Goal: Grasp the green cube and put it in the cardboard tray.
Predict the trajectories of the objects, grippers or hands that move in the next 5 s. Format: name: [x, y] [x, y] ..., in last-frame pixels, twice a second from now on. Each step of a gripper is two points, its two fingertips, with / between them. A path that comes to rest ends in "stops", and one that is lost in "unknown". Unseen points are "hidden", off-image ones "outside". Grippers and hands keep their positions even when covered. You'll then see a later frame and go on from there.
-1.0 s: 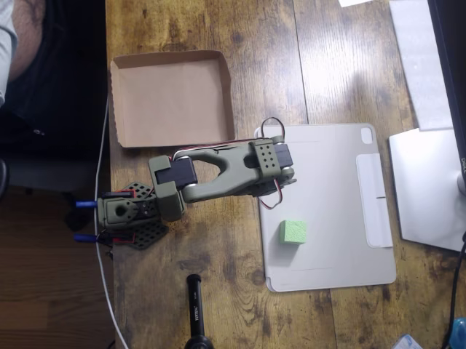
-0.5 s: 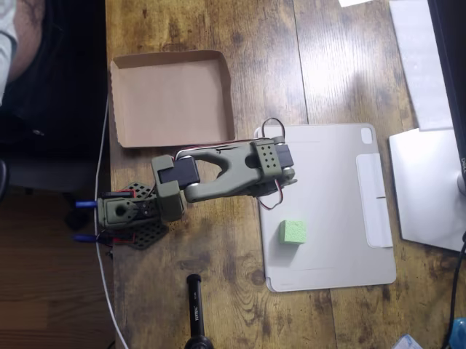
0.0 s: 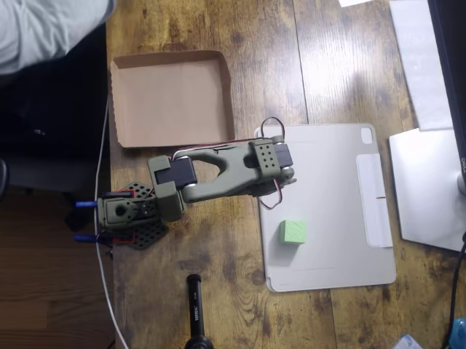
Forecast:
green cube: [293, 232] [293, 232] [293, 232] [293, 232] hidden [293, 232] [292, 230] [253, 140] [185, 103] [185, 118] [185, 118]
gripper: [207, 196]/[211, 196] [207, 196]/[227, 198] [237, 202]/[261, 202] [270, 227]/[296, 226] [266, 231]/[291, 230] [270, 233]/[283, 231] [270, 224]/[277, 223] [235, 143]/[241, 140] [177, 116]/[180, 110] [178, 128]/[181, 122] [180, 133]/[190, 111]

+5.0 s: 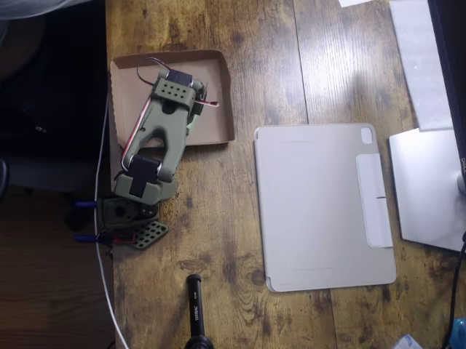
gripper: [180, 133]/[190, 111] [214, 132]/[229, 110] [220, 187]/[220, 187] [210, 199]/[210, 199] [211, 195]/[211, 195] stops

